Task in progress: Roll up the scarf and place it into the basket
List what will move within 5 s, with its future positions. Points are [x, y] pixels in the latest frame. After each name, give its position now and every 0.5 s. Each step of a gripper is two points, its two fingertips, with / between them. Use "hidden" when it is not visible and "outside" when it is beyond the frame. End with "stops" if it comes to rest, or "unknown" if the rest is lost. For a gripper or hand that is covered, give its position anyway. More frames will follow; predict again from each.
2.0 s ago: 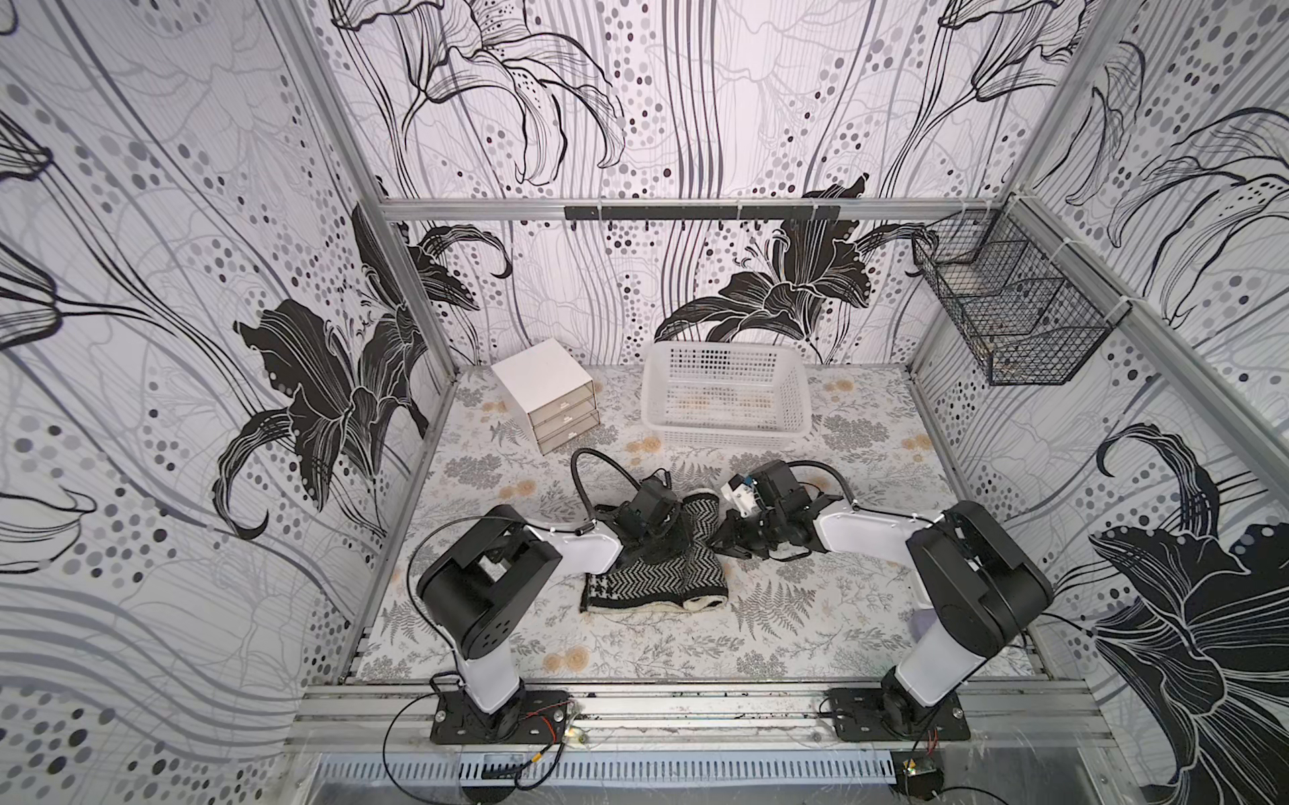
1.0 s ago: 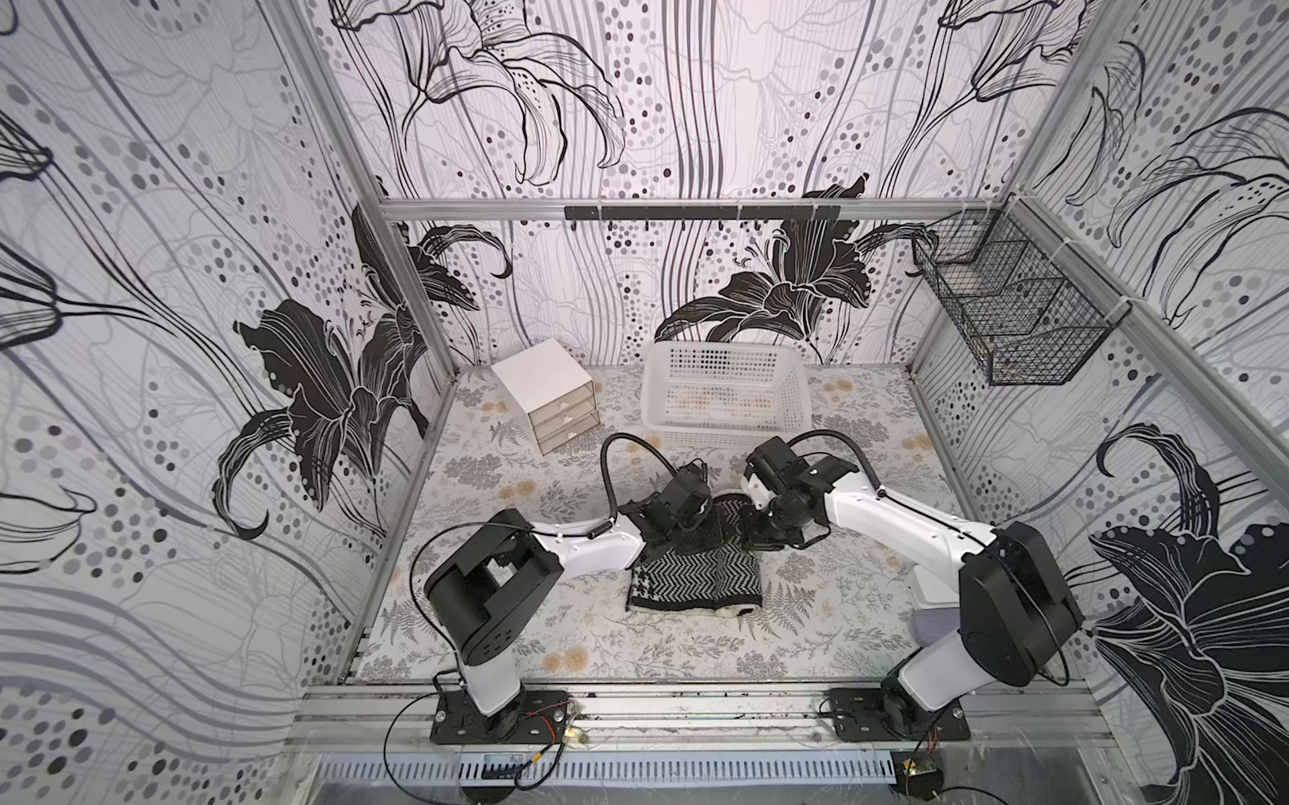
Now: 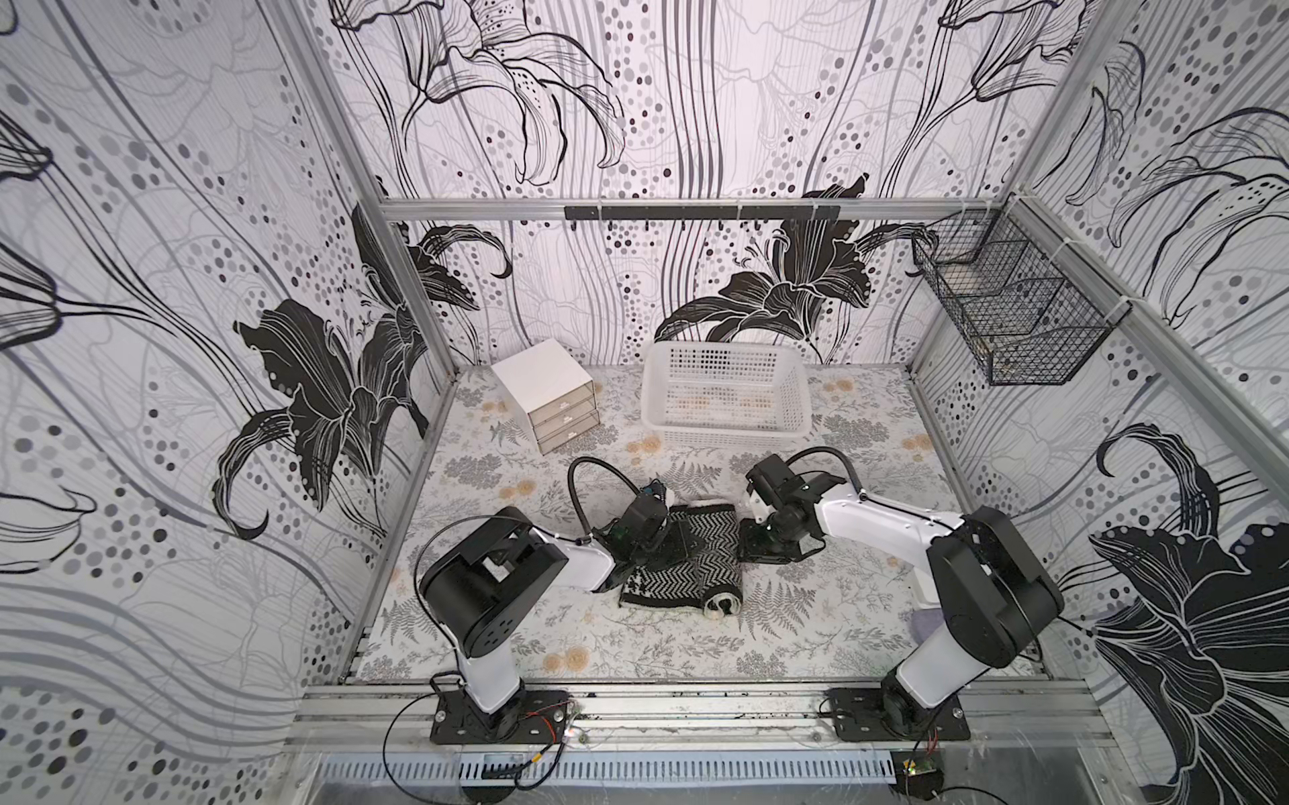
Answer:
black and white patterned scarf: [685, 557] [677, 547] [690, 552] [704, 557] [712, 561] [702, 554] [693, 547] stops
robot's left gripper: [699, 544]/[699, 544] [696, 539]/[697, 539] [688, 538]/[694, 535] [686, 546]/[720, 538] [728, 553]/[729, 553] [694, 545]/[695, 545] [702, 544]/[702, 544] [698, 542]/[699, 541] [696, 544]/[697, 544] [696, 544]/[697, 544] [688, 551]/[705, 547]
robot's right gripper: [736, 559]/[753, 560] [703, 553]/[719, 558] [709, 555]/[710, 556] [743, 567]/[745, 567] [747, 560]/[749, 560] [747, 559]/[768, 561] [716, 549]/[733, 554] [710, 543]/[724, 551] [711, 542]/[726, 549] [697, 539]/[705, 543] [712, 549]/[713, 549]

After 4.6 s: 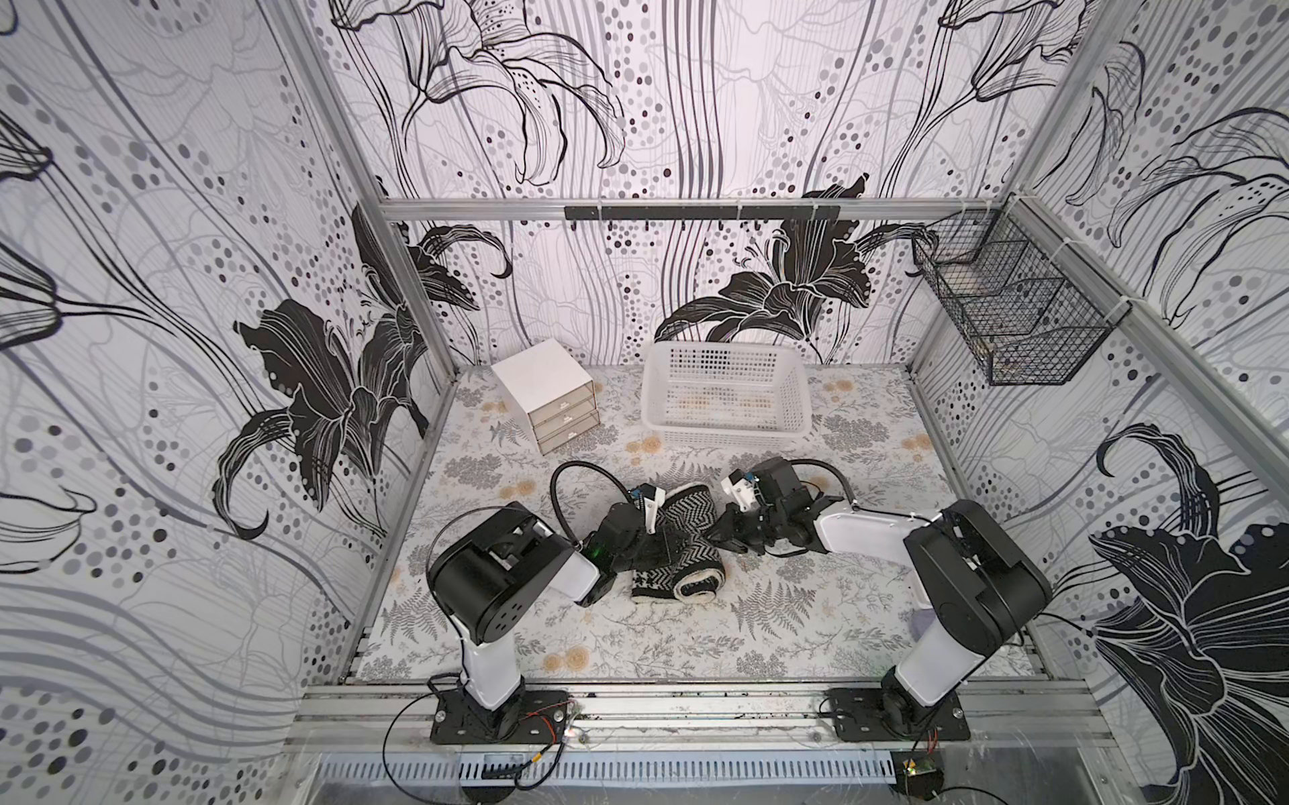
black and white patterned scarf: [685, 543] [690, 552] [694, 545] [697, 535] [700, 526] [690, 529] [687, 530] [689, 533] [686, 533] [677, 533] [694, 428]
robot's left gripper: [695, 544]/[696, 544] [681, 554]/[708, 548] [631, 545]/[664, 533] [639, 546]/[663, 541] [673, 546]/[673, 546] [632, 558]/[652, 553] [626, 514]/[654, 506] [658, 506]/[658, 506] [654, 511]/[654, 511] [654, 514]/[654, 514] [605, 479]/[633, 468]
robot's right gripper: [700, 540]/[701, 540] [718, 553]/[719, 553] [729, 551]/[731, 551] [724, 533]/[725, 533] [706, 520]/[707, 520] [682, 530]/[683, 530] [677, 531]/[679, 531] [678, 534]/[679, 534] [695, 529]/[738, 530] [678, 546]/[694, 546] [684, 471]/[688, 471]

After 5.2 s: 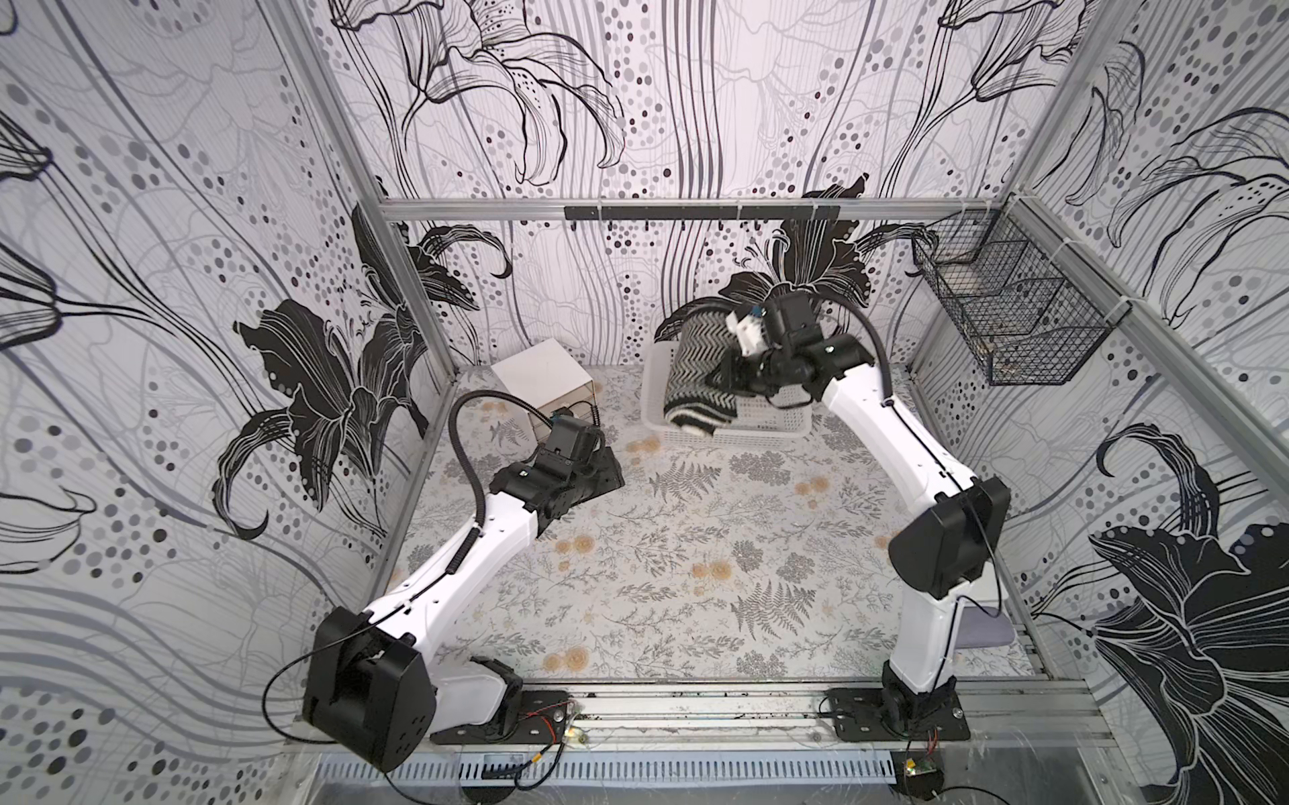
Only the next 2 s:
black and white patterned scarf: [703, 376] [718, 400] [727, 415] stops
white plastic basket: [725, 390] [717, 403] [713, 413] stops
robot's left gripper: [592, 479]/[620, 468] [590, 493]/[618, 482] [559, 497]/[605, 477] [467, 509]/[514, 488] [478, 482]/[526, 468]
robot's right gripper: [708, 381]/[712, 382] [739, 404]/[742, 406] [727, 414]/[766, 420] [833, 464]/[884, 471] [843, 466]/[893, 471]

